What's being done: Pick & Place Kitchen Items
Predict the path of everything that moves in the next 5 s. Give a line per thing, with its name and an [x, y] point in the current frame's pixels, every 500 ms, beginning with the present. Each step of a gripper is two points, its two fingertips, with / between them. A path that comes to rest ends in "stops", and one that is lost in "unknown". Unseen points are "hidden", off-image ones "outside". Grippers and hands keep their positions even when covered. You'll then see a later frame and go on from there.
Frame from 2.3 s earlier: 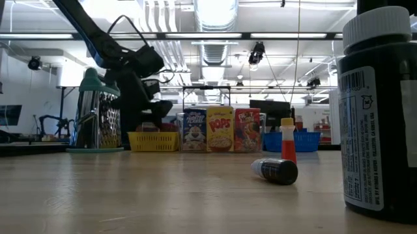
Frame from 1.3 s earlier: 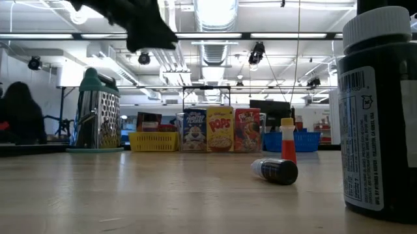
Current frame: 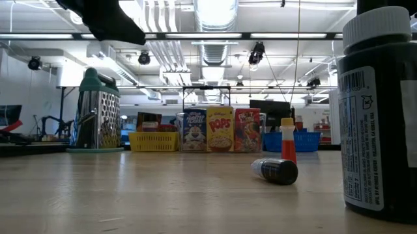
robot's left gripper: [144, 42]/[144, 37] [128, 40]/[127, 33] [99, 32]/[94, 20] [52, 56]/[21, 32] [24, 112]/outside [11, 106]/outside outside outside outside [27, 30]/outside outside

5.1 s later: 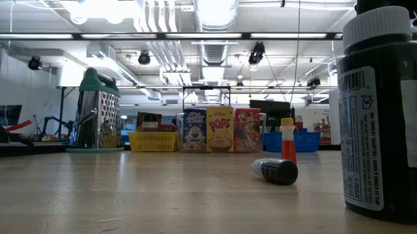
small dark bottle with white cap: hidden hidden hidden hidden hidden hidden [4, 157] [98, 72] [150, 34] [158, 42] [169, 46]
robot's left gripper: outside outside outside outside outside outside outside [98, 61]/[104, 60] [170, 43]/[177, 48] [169, 27]/[174, 31] [175, 52]/[178, 50]
robot's right gripper: [351, 57]/[342, 54] [352, 57]/[341, 54] [353, 57]/[340, 54] [354, 57]/[339, 54] [353, 57]/[340, 54] [352, 57]/[341, 54] [351, 57]/[342, 54] [351, 57]/[341, 54] [349, 56]/[335, 45] [315, 13]/[308, 26] [282, 31]/[279, 41]

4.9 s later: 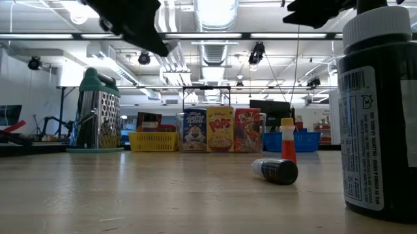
small dark bottle with white cap: [164, 49] [191, 37] [212, 22] [224, 7] [232, 6] [236, 5] [240, 8] [259, 34] [283, 86] [285, 108] [282, 119]
robot's left gripper: [163, 53]/[167, 54] [190, 46]/[192, 41] [218, 35]/[220, 32] [221, 14]/[223, 11] [237, 14]/[240, 11] [236, 11]/[238, 8] [236, 12]/[239, 9] [211, 31]/[218, 27] [199, 44]/[205, 41] [198, 46]/[205, 43] [196, 52]/[202, 50]
robot's right gripper: [285, 26]/[282, 35] [268, 36]/[266, 47] [241, 9]/[236, 25] [236, 6]/[233, 18] [235, 2]/[232, 14] [235, 5]/[234, 11] [234, 10]/[234, 12] [258, 41]/[258, 42] [279, 96]/[281, 96] [278, 115]/[281, 115] [280, 127]/[282, 128]

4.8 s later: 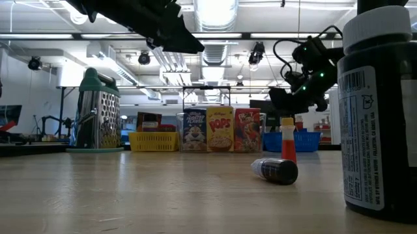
small dark bottle with white cap: [283, 116] [280, 124] [273, 129] [274, 130] [274, 131] hidden hidden hidden hidden hidden hidden
robot's left gripper: [196, 51]/[202, 50] [196, 51]/[202, 49] [196, 52]/[202, 50] [196, 51]/[202, 50] [196, 51]/[202, 50] [196, 51]/[202, 50] [196, 51]/[202, 50] [196, 50]/[202, 49] [192, 60]/[197, 58] [184, 73]/[189, 72] [183, 73]/[189, 72]
robot's right gripper: [278, 124]/[280, 124] [278, 131]/[280, 131] [268, 137]/[270, 137] [269, 140]/[271, 140] [269, 141]/[270, 141] [267, 145]/[270, 145] [266, 143]/[271, 143] [267, 120]/[274, 121] [272, 74]/[275, 75] [280, 44]/[280, 46] [264, 35]/[263, 39]

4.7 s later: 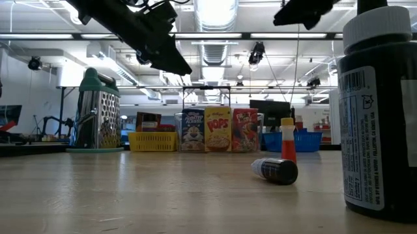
small orange bottle with yellow cap: [288, 143] [288, 143] [288, 143] [288, 143] [288, 143] [288, 143] [288, 143] [288, 143] [288, 143] [289, 134] [285, 100]
robot's left gripper: [183, 73]/[189, 72] [183, 74]/[188, 73] [180, 78]/[185, 76] [173, 85]/[179, 83] stops
robot's right gripper: [273, 36]/[272, 39] [272, 41]/[270, 45] [291, 53]/[287, 57] [297, 78]/[288, 84] [281, 112]/[274, 114] [282, 131]/[277, 131] [279, 133]/[273, 134] [278, 145]/[273, 144] [277, 146]/[274, 145] [283, 140]/[281, 139] [281, 96]/[281, 97]

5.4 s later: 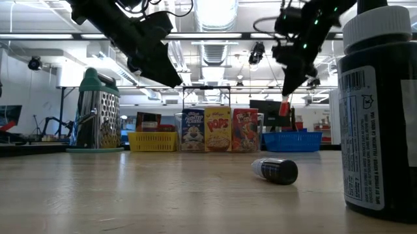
small orange bottle with yellow cap: [285, 103] [282, 126] [280, 135] hidden hidden hidden hidden hidden hidden hidden hidden
robot's right gripper: [282, 106]/[283, 106] [281, 130]/[283, 130] [278, 138]/[280, 138] [277, 141]/[280, 140] [275, 138]/[280, 137] [273, 108]/[278, 108] [273, 72]/[274, 75] [324, 79]/[321, 82] [415, 79]/[413, 82] outside outside

